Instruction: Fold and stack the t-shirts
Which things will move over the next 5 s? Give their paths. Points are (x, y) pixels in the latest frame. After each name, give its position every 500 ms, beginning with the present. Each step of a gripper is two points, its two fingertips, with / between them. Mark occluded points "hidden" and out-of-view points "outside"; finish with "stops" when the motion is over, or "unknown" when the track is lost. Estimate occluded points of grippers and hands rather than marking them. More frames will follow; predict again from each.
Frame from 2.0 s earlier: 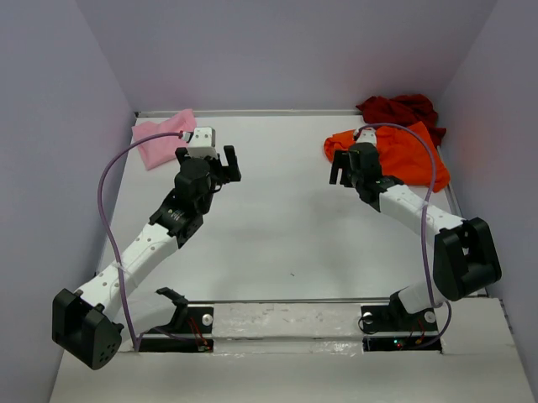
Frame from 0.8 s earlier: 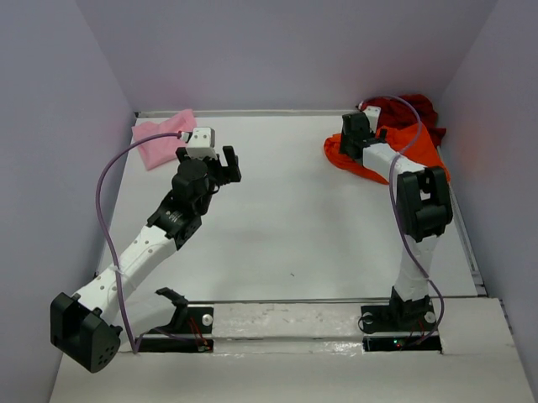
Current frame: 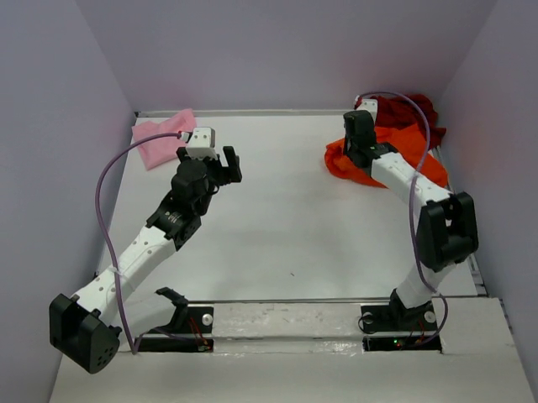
orange t-shirt: (386, 160) (315, 174) (299, 179) (297, 200) (297, 200) (297, 200) (296, 200) (296, 200) (296, 200) (296, 199) (303, 183)
robot's right gripper: (356, 145)/(356, 145) (313, 138)/(313, 138) (314, 122)/(314, 122) (311, 176)/(311, 176) (307, 168)/(330, 165) (282, 215)/(301, 208) (268, 198)/(287, 189) (268, 204)/(286, 194) (275, 202)/(279, 200) (281, 196)/(281, 196) (298, 124)/(298, 124)

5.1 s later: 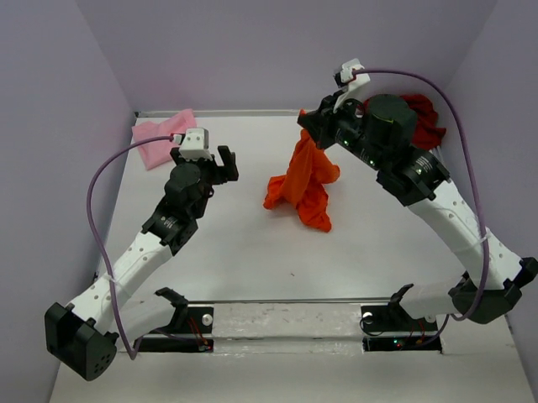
orange t-shirt: (304, 180) (304, 171) (311, 163) (314, 199) (307, 203) (302, 207) (301, 210) stops
robot's left gripper: (204, 153)/(233, 153) (211, 154)/(239, 155) (213, 155)/(242, 156) (210, 152)/(239, 153) (210, 154)/(239, 155) (200, 155)/(230, 154) (212, 165)/(239, 162) (226, 227)/(246, 218) (222, 233)/(243, 224) (225, 227)/(244, 220) (233, 214)/(246, 210)
robot's right gripper: (298, 116)/(298, 116) (316, 42)/(316, 42) (346, 23)/(346, 23) (294, 114)/(294, 114) (269, 130)/(269, 130) (227, 171)/(242, 159) (262, 168)/(287, 154) (299, 163)/(329, 156) (313, 186)/(340, 185) (317, 193)/(344, 193) (334, 203)/(361, 206)

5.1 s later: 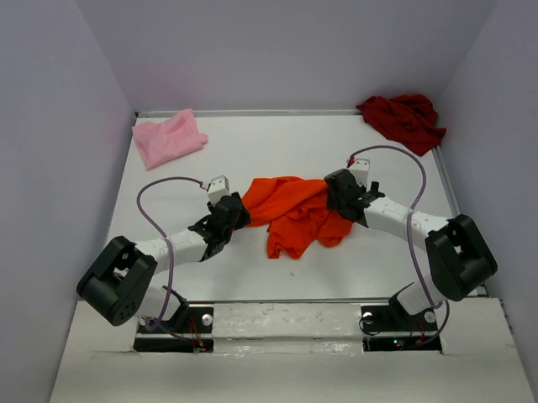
orange t-shirt: (300, 212) (300, 211) (301, 210) (310, 208) (313, 209) (313, 211) (314, 212) (314, 212) (310, 208) (291, 199) (275, 196)
robot's left gripper: (233, 214)/(246, 210) (236, 213)/(242, 211) (239, 213)/(239, 213) (229, 182)/(229, 182) (226, 188)/(226, 188) (250, 211)/(253, 210) (254, 214)/(272, 210) (266, 213)/(266, 213) (251, 176)/(251, 176) (208, 163)/(208, 163) (166, 132)/(166, 132)
robot's right gripper: (339, 200)/(366, 204) (328, 182)/(349, 183) (333, 191)/(333, 191) (343, 170)/(343, 170) (334, 176)/(334, 176) (330, 176)/(330, 176) (334, 176)/(334, 176) (335, 176)/(335, 176) (338, 175)/(338, 175) (357, 167)/(357, 167) (365, 160)/(365, 160)

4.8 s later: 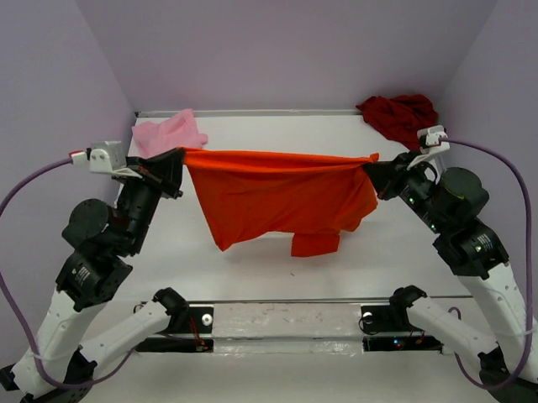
orange t-shirt: (280, 194) (269, 199) (264, 222) (265, 224) (260, 214) (255, 214) stops
robot's left gripper: (184, 147)/(184, 147) (173, 137)/(173, 137) (204, 176)/(204, 176) (214, 182)/(214, 182) (214, 182)/(214, 182) stops
robot's right gripper: (366, 161)/(366, 161) (356, 160)/(356, 160) (316, 194)/(316, 194) (292, 189)/(292, 189) (273, 157)/(273, 157) (271, 184)/(290, 179) (278, 188)/(298, 185) (277, 190)/(296, 187) (273, 181)/(291, 178) (279, 184)/(284, 184) (277, 180)/(293, 178)

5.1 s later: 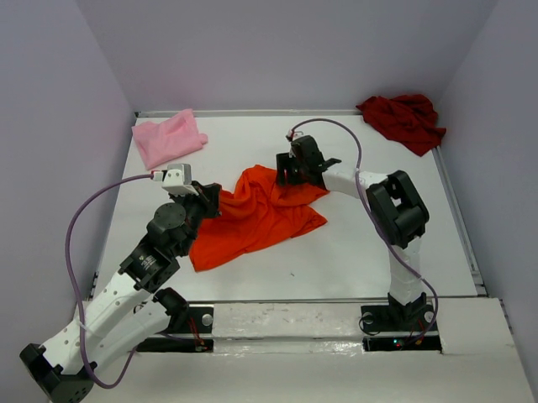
orange t-shirt: (255, 214) (255, 214) (255, 214) (255, 214) (255, 214) (256, 214) (258, 214) (258, 213) (271, 218) (272, 210) (277, 155)
robot's left gripper: (218, 184)/(218, 184) (218, 184)/(218, 184) (219, 184)/(219, 184) (220, 184)/(220, 184) (220, 185)/(220, 185) (220, 185)/(220, 185) (213, 181)/(213, 181) (151, 170)/(151, 170) (120, 172)/(120, 172) (140, 100)/(140, 100) (179, 108)/(179, 108)
robot's right gripper: (278, 180)/(293, 177) (280, 176)/(294, 173) (283, 174)/(298, 172) (284, 179)/(298, 177) (288, 181)/(294, 181) (296, 182)/(296, 182) (332, 151)/(332, 151) (376, 165)/(376, 165) (432, 134)/(432, 134) (391, 64)/(391, 64) (348, 100)/(348, 100)

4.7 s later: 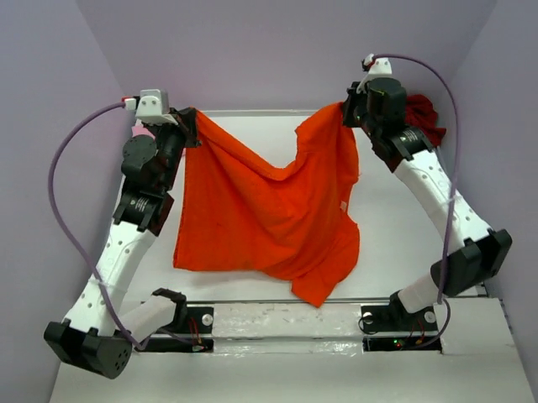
orange t-shirt: (273, 210) (279, 118) (290, 171) (295, 213) (284, 219) (279, 209) (279, 212) (280, 221) stops
robot's left gripper: (191, 107)/(191, 107) (137, 107)/(137, 107) (130, 149)/(130, 149) (180, 92)/(180, 92) (201, 152)/(201, 152) (195, 127)/(195, 127) (196, 128)/(196, 128) (197, 152)/(197, 152) (194, 168)/(203, 163) (182, 151)/(196, 142) (194, 148)/(207, 140)
robot's right gripper: (344, 102)/(344, 102) (388, 78)/(388, 78) (464, 114)/(464, 114) (375, 50)/(375, 50) (329, 149)/(329, 149) (339, 138)/(339, 138) (337, 150)/(337, 150) (349, 171)/(349, 171) (351, 180)/(351, 180) (348, 189)/(355, 191) (341, 183)/(355, 187)

